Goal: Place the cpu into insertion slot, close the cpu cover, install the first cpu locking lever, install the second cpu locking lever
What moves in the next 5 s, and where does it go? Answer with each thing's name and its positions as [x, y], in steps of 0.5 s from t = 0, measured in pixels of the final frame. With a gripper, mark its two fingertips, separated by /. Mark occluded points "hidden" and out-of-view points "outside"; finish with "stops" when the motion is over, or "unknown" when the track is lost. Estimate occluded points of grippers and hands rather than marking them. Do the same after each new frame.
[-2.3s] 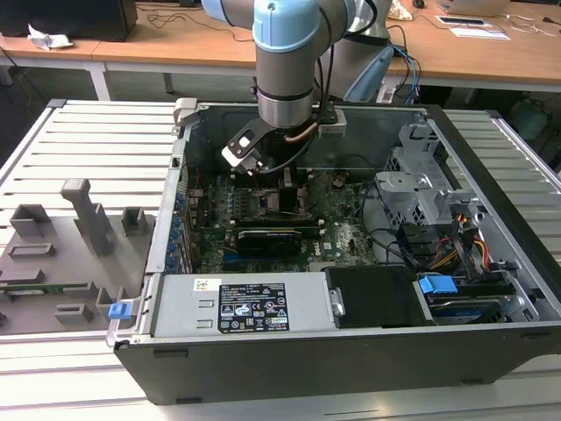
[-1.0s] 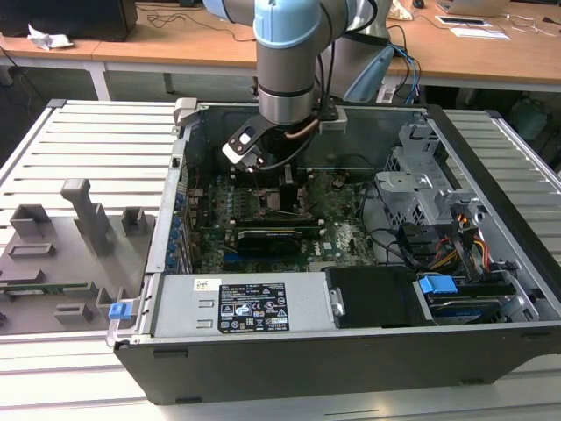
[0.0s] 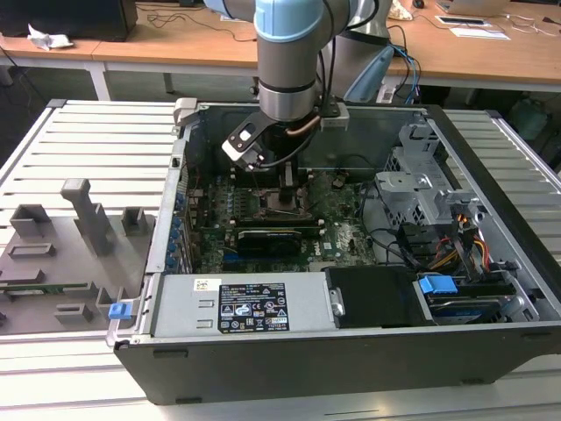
gripper: [286, 204]/[286, 197] [286, 200]/[286, 200] [286, 199]/[286, 199] [286, 199]/[286, 198] [286, 196]/[286, 196] [287, 194]/[287, 194] [288, 180]/[288, 180] [288, 178]/[288, 178] [289, 181]/[289, 180] [292, 181]/[292, 181] [295, 179]/[295, 178]

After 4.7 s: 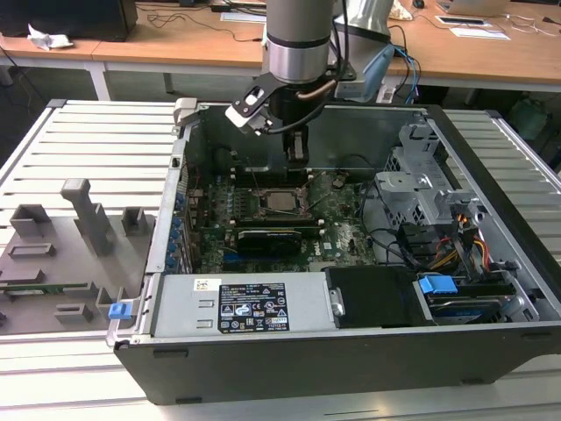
gripper: [293, 180]/[293, 180] [301, 179]/[301, 178] [312, 179]/[312, 178] [317, 179]/[317, 179] [320, 179]/[320, 179] [323, 180]/[323, 179] [327, 180]/[327, 180] [333, 181]/[333, 180] [338, 180]/[338, 180] [339, 183]/[339, 183] [335, 185]/[335, 184]

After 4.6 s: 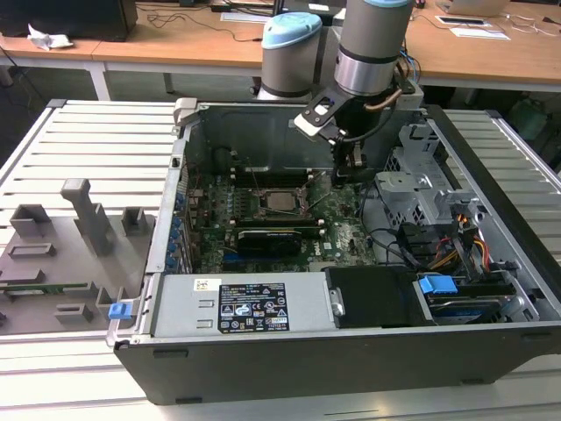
metal CPU socket cover: [316, 190] [315, 190] [314, 189] [312, 189] [311, 188] [311, 188] [309, 188] stops
gripper: [338, 184]/[338, 184] [335, 185]/[335, 184] [332, 185]/[332, 184] [331, 185]/[331, 184] [330, 185]/[330, 184] [329, 185]/[329, 184] [327, 185]/[327, 184] [325, 185]/[325, 184] stops

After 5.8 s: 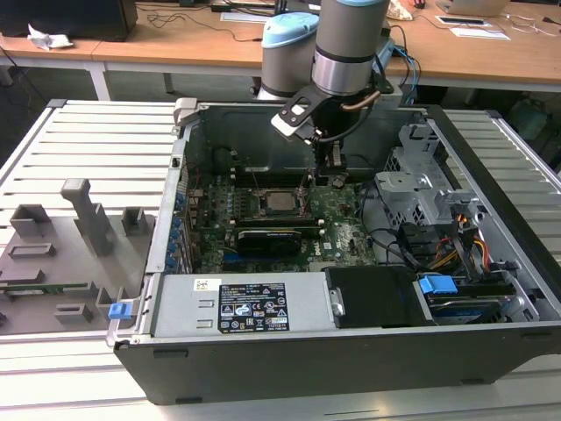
metal CPU socket cover: [304, 187] [303, 187] [303, 187] [302, 187] [302, 187] [298, 189] [293, 193] [289, 196] [284, 200] stops
gripper: [320, 185]/[320, 185] [319, 185]/[319, 185] [318, 185]/[318, 185] [317, 185]/[317, 185] [316, 185]/[316, 185] [314, 185]/[314, 185] [313, 185]/[313, 185] [312, 185]/[312, 185] [310, 185]/[310, 185] stops

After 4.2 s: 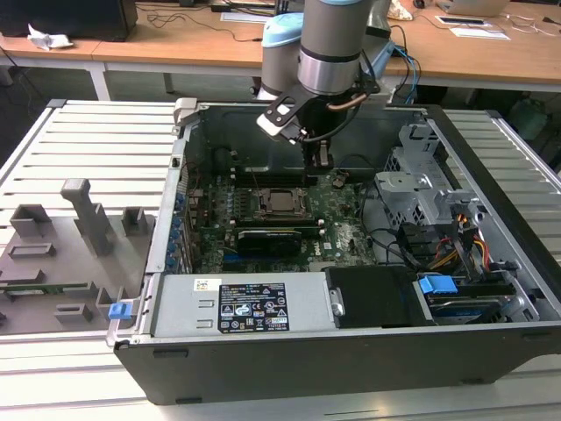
gripper: [310, 185]/[310, 185] [308, 185]/[308, 185] [307, 185]/[307, 185] [306, 185]/[306, 185] [304, 186]/[304, 185] [300, 186]/[300, 186] [292, 190]/[292, 190] [286, 194]/[286, 194] [281, 197]/[281, 197] [275, 199]/[275, 199] [272, 203]/[272, 203]

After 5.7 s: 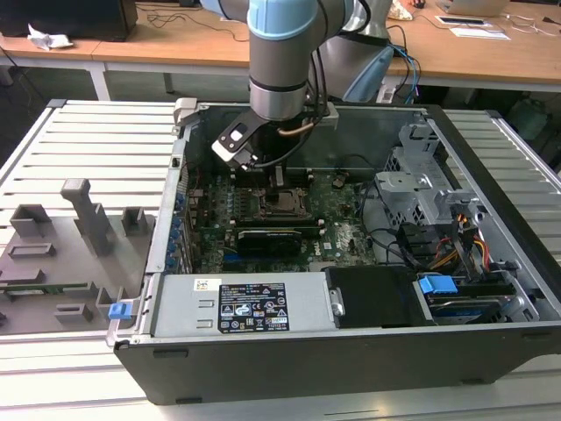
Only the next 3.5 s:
gripper: [273, 201]/[273, 201] [277, 201]/[277, 201] [280, 201]/[280, 201] [281, 201]/[281, 201] [281, 199]/[281, 199] stops

